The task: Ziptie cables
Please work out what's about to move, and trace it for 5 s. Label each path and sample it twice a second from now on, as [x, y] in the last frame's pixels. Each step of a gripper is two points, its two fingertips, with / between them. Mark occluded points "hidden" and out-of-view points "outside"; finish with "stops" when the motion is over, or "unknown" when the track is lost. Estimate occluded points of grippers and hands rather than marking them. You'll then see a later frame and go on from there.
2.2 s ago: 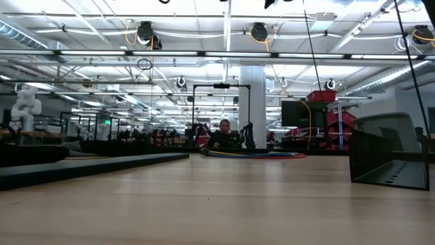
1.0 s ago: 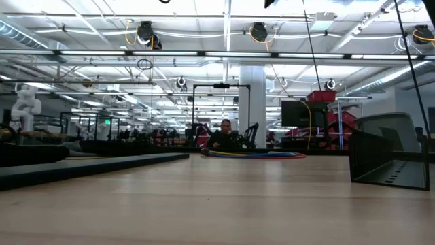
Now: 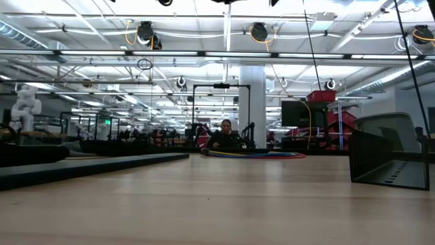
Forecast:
black zip tie: hidden [195, 23] [194, 50] [188, 92] [185, 108] [164, 111] [144, 114] [157, 88] [197, 54] [207, 44] [210, 27]
robot's left gripper: outside [192, 1]/[192, 1] [195, 23]/[195, 23] [188, 79]/[188, 79] [185, 83]/[185, 83] [169, 103]/[169, 103] [165, 105]/[165, 105] [177, 62]/[177, 62] [207, 6]/[207, 6] [200, 4]/[200, 4] outside
robot's right gripper: outside [209, 43]/[209, 43] [202, 88]/[202, 88] [213, 118]/[213, 118] [225, 144]/[226, 145] [213, 144]/[224, 157] [204, 134]/[213, 146] [212, 126]/[218, 137] [236, 94]/[238, 104] [223, 67]/[225, 73] [216, 52]/[219, 60]

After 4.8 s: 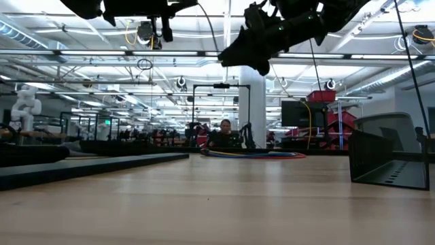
black zip tie: [211, 28] [209, 24] [208, 24] [208, 22] [208, 22] [208, 21] [208, 20] [207, 19] [207, 19] stops
robot's left gripper: [197, 1]/[197, 1] outside [193, 1]/[193, 1] [192, 0]/[192, 0] outside outside outside outside outside outside outside
robot's right gripper: [218, 57]/[221, 64] [214, 45]/[216, 54] [213, 43]/[215, 53] [213, 43]/[214, 47] [214, 45]/[214, 48] [213, 45]/[214, 47] [213, 44]/[214, 47] [213, 44]/[214, 47] [213, 44]/[214, 46] [213, 44]/[214, 46] [215, 50]/[216, 52]

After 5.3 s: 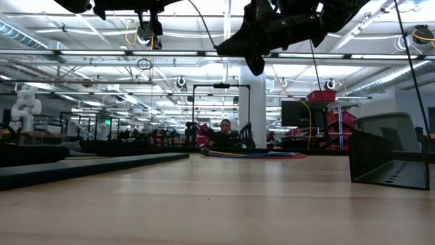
black zip tie: [203, 19] [201, 18] [203, 16] [204, 18] [205, 15] [205, 14] [205, 14] [205, 13] [202, 16] [197, 25] [192, 33]
robot's right gripper: [216, 50]/[216, 52] [215, 45]/[215, 47] [213, 39]/[214, 42] [213, 37]/[213, 40] [213, 37]/[213, 40] [213, 36]/[213, 39] [213, 35]/[213, 38] [212, 33]/[212, 36] [212, 34]/[212, 34] [206, 61]/[206, 61] [191, 67]/[191, 67]

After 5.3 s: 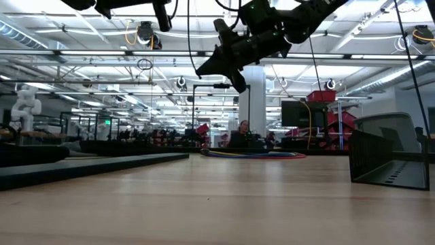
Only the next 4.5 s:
black zip tie: [189, 38] [185, 40] [180, 41] [178, 54] [185, 48] [193, 41] [197, 36] stops
robot's left gripper: outside outside outside [187, 9]/[187, 9] [191, 11]/[191, 11] [206, 13]/[206, 13] [208, 2]/[208, 2] outside outside outside
robot's right gripper: [195, 72]/[195, 72] [197, 60]/[199, 65] [211, 54]/[217, 67] [220, 87]/[229, 100] [211, 75]/[215, 90] [201, 60]/[200, 76] [197, 51]/[196, 65] [192, 59]/[193, 67] stops

